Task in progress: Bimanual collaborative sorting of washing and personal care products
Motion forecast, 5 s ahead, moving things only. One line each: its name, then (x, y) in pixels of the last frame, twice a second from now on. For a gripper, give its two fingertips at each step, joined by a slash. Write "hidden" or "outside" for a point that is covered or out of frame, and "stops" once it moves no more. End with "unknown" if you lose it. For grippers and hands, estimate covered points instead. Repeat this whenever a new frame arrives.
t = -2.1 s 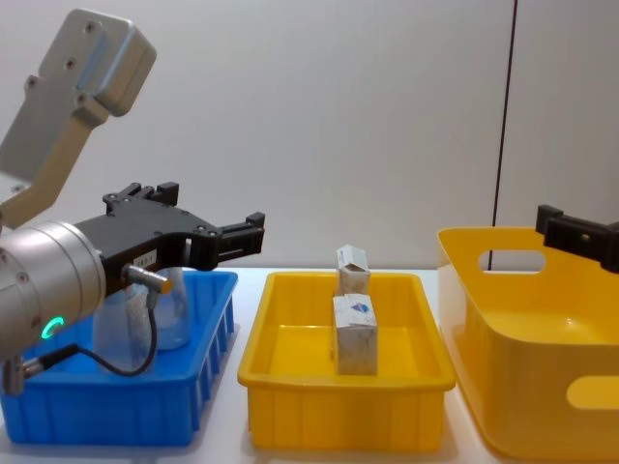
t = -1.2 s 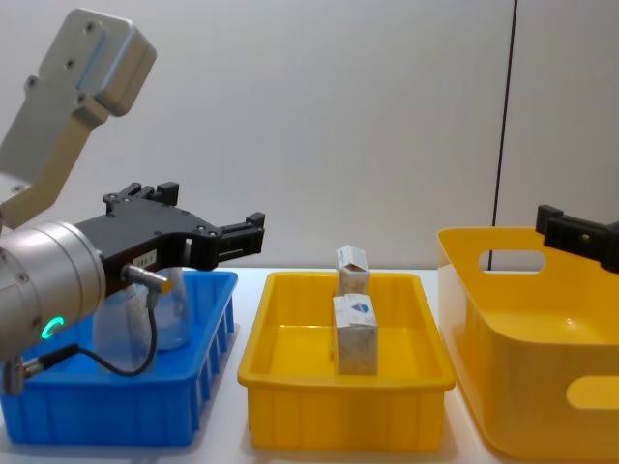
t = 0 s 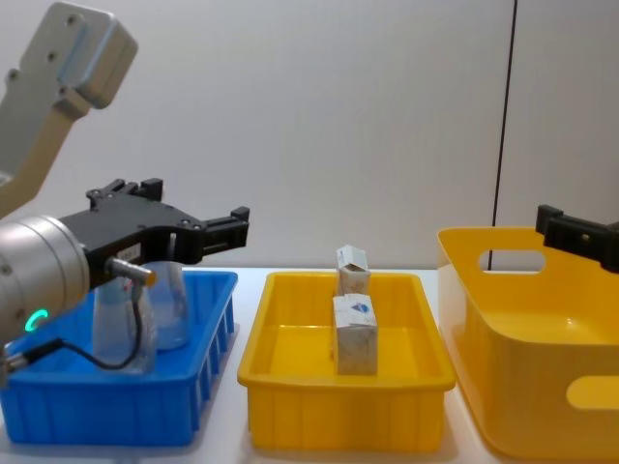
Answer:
light blue cleanser tube: (124, 309) (124, 309) (124, 309) (122, 309) (119, 309) (127, 284) (150, 220) (202, 170) (253, 127) (299, 116) (345, 105)
left gripper: (153, 189)/(241, 225) (114, 205)/(200, 232) (74, 221)/(160, 240) (85, 245)/(149, 257) (95, 268)/(138, 274) (111, 255)/(140, 256) (138, 186)/(162, 186) (195, 136)/(216, 135) (249, 94)/(267, 92) (297, 81)/(313, 78) (344, 67)/(359, 64)
right gripper: (545, 220)/(617, 207) (545, 220)/(617, 207) (545, 220)/(617, 207) (545, 220)/(617, 207) (545, 220)/(617, 207) (545, 220)/(617, 207) (545, 220)/(617, 207) (545, 220)/(617, 207) (538, 217)/(613, 203) (504, 200)/(581, 183) (470, 183)/(549, 163)

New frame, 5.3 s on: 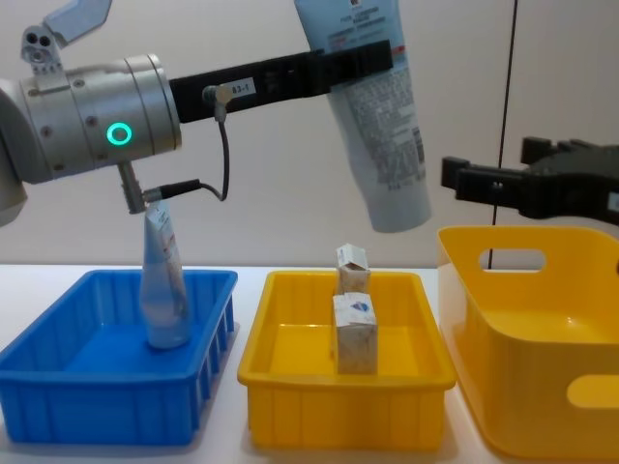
light blue cleanser tube: (372, 99) (377, 97) (380, 96) (380, 96) (375, 95) (377, 91) (421, 88) (508, 92) (572, 141) (601, 260) (591, 346)
left gripper: (372, 59)/(386, 55) (377, 57)/(391, 53) (380, 56)/(393, 52) (380, 56)/(394, 52) (379, 55)/(399, 51) (369, 56)/(407, 49) (355, 57)/(414, 48) stops
right gripper: (450, 173)/(530, 151) (417, 150)/(495, 126) (396, 148)/(471, 124) (371, 147)/(438, 128) (356, 143)/(397, 131) (357, 137)/(379, 130) (402, 134)/(424, 128) (489, 133)/(511, 128) (542, 132)/(564, 128) outside outside

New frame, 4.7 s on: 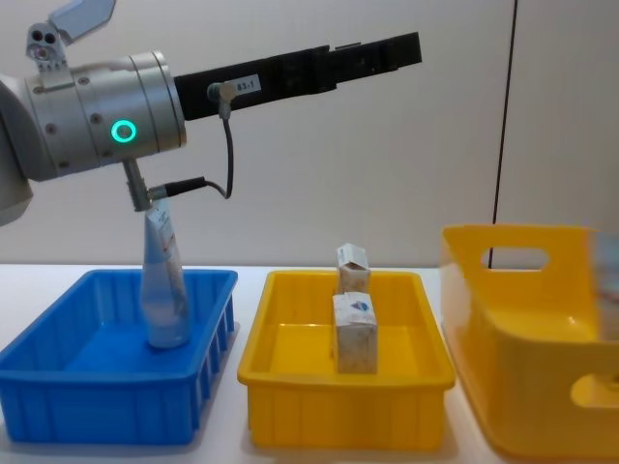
light blue cleanser tube: (613, 307) (576, 372) (584, 386) stops
left gripper: (355, 55)/(415, 48) (355, 55)/(415, 48) (336, 88)/(399, 89) (298, 134)/(368, 148) (257, 167)/(333, 188) (217, 185)/(297, 216) (178, 192)/(263, 229) (169, 192)/(256, 230) stops
right gripper: outside outside (617, 190)/(617, 182) (566, 212)/(617, 200) (545, 220)/(617, 207) (541, 219)/(617, 207) (503, 222)/(591, 211) (448, 237)/(535, 226) (401, 258)/(485, 244) (375, 275)/(459, 262) (353, 288)/(436, 276)

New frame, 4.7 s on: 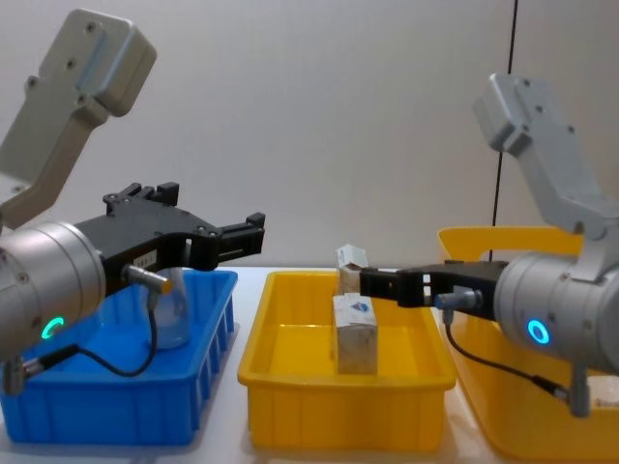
white carton with blue logo: (355, 342) (355, 342) (355, 342) (355, 342) (351, 343) (362, 328) (389, 261) (457, 184) (541, 207) (564, 288) (552, 350)
right gripper: (367, 282)/(451, 270) (344, 292)/(426, 279) (318, 299)/(396, 289) (302, 315)/(377, 305) (317, 332)/(372, 321) (338, 314)/(385, 304) (368, 245)/(413, 238) (433, 167)/(478, 162) (514, 135)/(573, 128) (552, 138)/(615, 131) (561, 143)/(617, 137)

